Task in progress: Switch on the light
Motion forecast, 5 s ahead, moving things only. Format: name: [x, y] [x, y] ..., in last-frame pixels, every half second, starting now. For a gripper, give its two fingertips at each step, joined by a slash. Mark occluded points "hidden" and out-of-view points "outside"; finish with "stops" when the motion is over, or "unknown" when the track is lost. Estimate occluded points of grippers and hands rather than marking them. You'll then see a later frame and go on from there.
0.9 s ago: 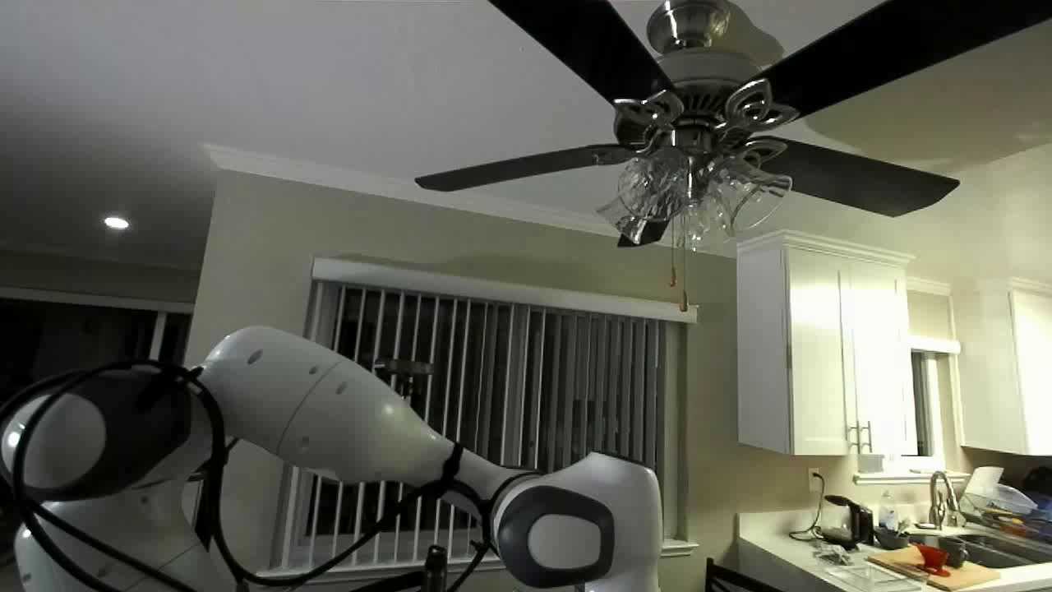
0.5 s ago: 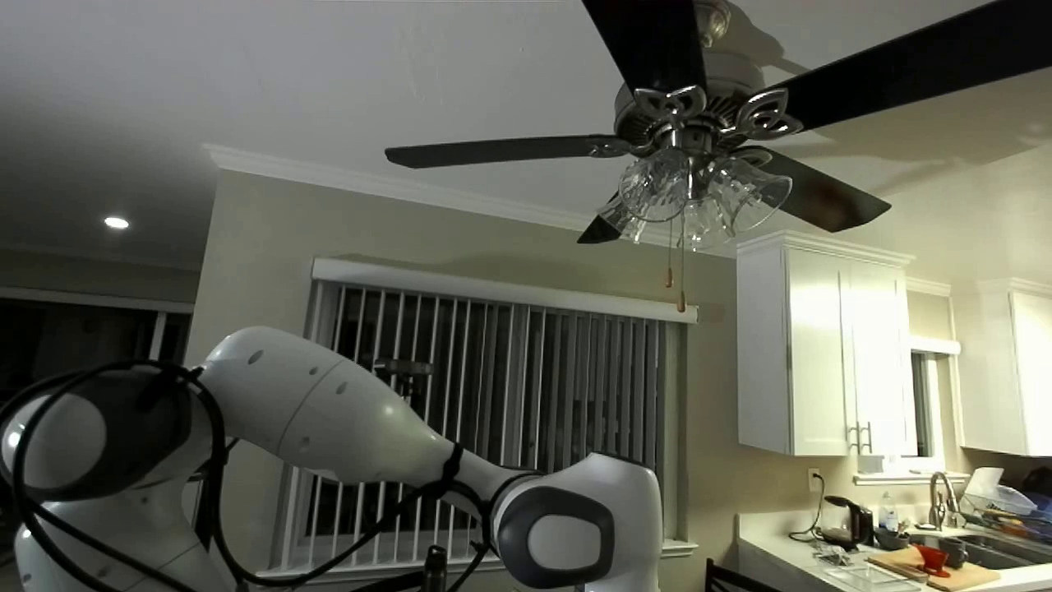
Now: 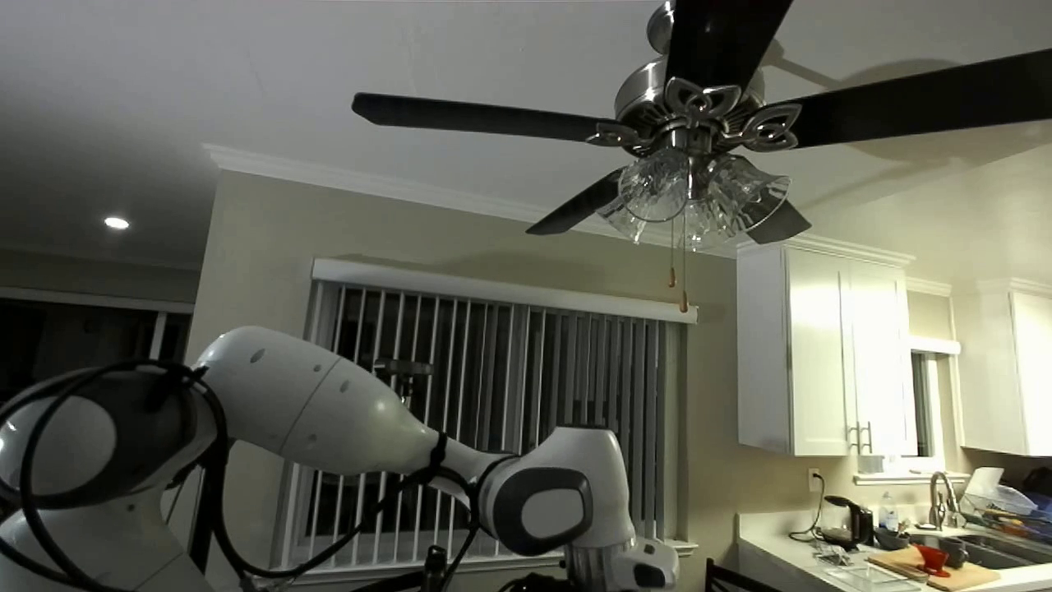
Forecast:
gripper: outside [629, 589]/[587, 578] [629, 454]/[593, 457] [638, 380]/[605, 384] [662, 359]/[630, 361] [656, 327]/[627, 330] [664, 301]/[637, 306] [687, 298]/[661, 304] [694, 300]/[681, 304] [694, 302]/[689, 304] [704, 308]/[699, 310]

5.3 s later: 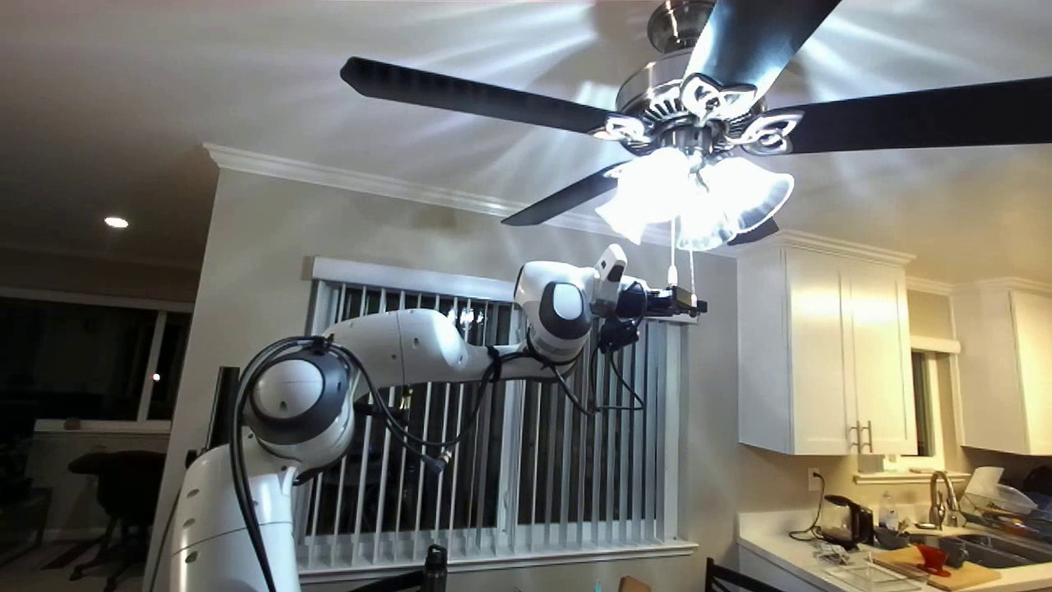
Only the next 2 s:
wooden pull-chain knob: [694, 303] [691, 279] [695, 281] [669, 294] [681, 294]
gripper: [706, 308]/[700, 310] [713, 339]/[698, 346] [722, 380]/[697, 392] [724, 388]/[698, 400] [724, 388]/[698, 400]

